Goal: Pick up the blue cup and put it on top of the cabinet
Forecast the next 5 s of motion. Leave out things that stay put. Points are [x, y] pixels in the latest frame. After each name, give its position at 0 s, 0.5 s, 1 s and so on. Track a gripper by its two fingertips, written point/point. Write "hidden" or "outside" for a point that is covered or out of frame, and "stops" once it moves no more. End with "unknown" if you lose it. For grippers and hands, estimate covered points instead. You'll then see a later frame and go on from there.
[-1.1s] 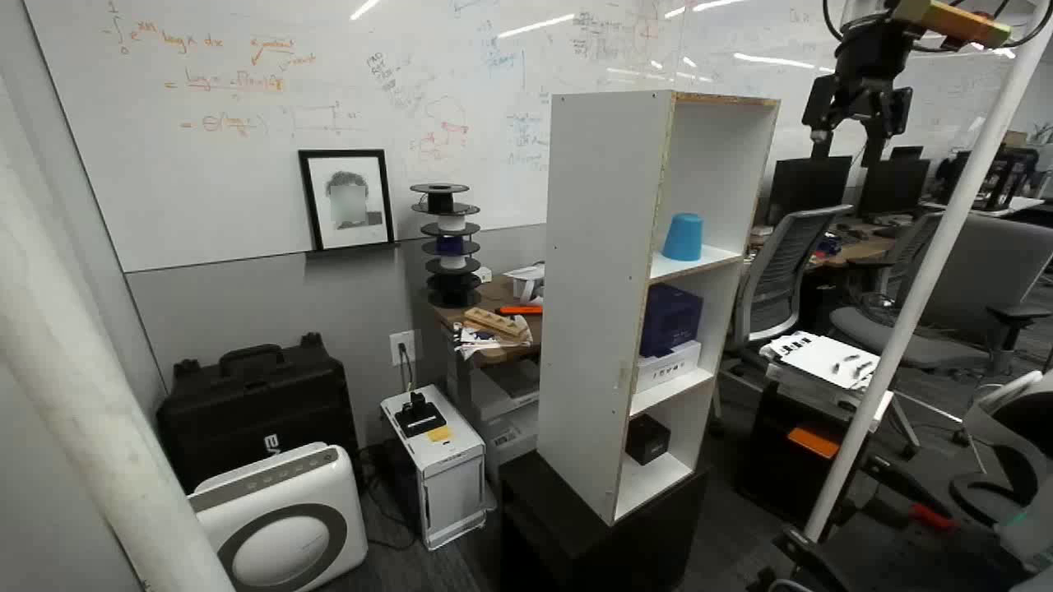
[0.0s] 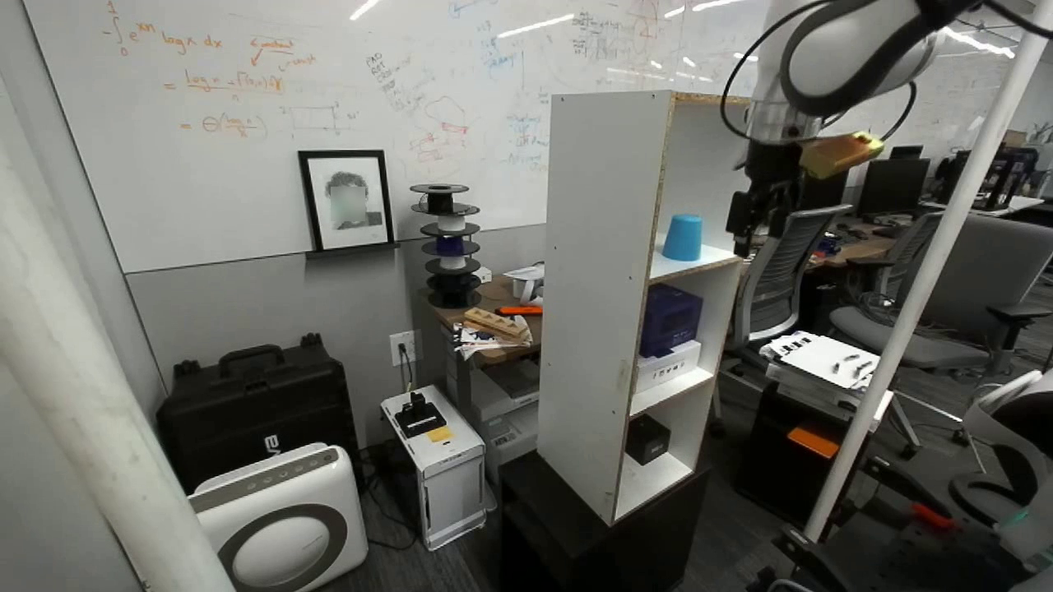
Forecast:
blue cup: [683, 237] [683, 237] [683, 237] [683, 237] [683, 237] [681, 237] [675, 239] [688, 243] [738, 226] [771, 155] [789, 97]
gripper: [774, 237]/[743, 256] [743, 261]/[715, 286] [770, 240]/[733, 254] [780, 187]/[741, 188] [735, 213]/[698, 210] [707, 235]/[673, 233] [680, 236]/[654, 236] [697, 244]/[669, 243] [744, 229]/[711, 227] [762, 176]/[730, 170] [822, 64]/[785, 51]

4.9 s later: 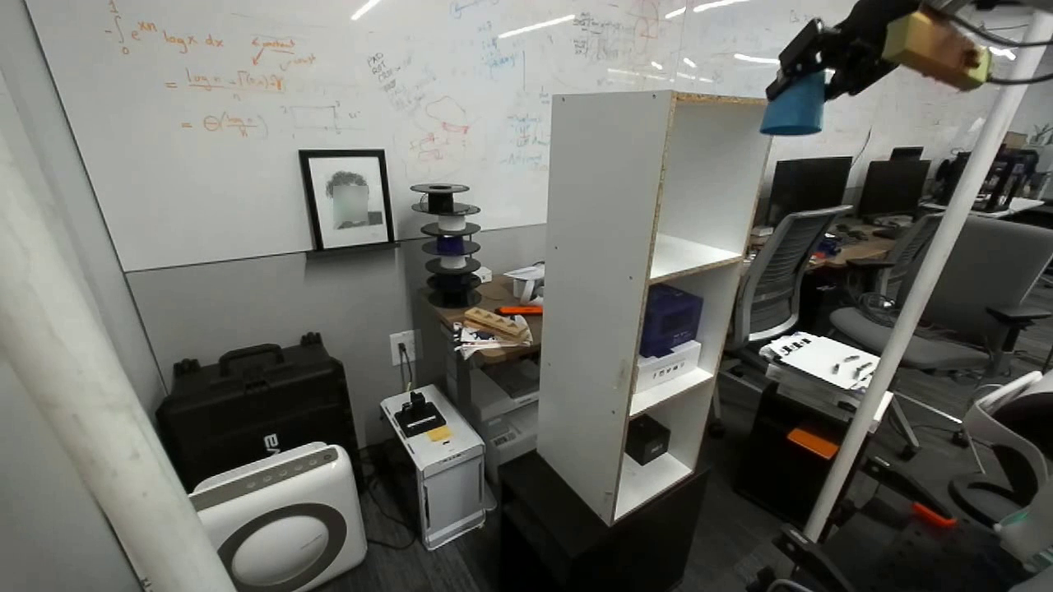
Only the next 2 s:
blue cup: [795, 104] [773, 79] [751, 54] [725, 67] [704, 77]
gripper: [803, 108]/[768, 98] outside [767, 51]/[733, 39] [741, 53]/[708, 44] [725, 80]/[684, 68]

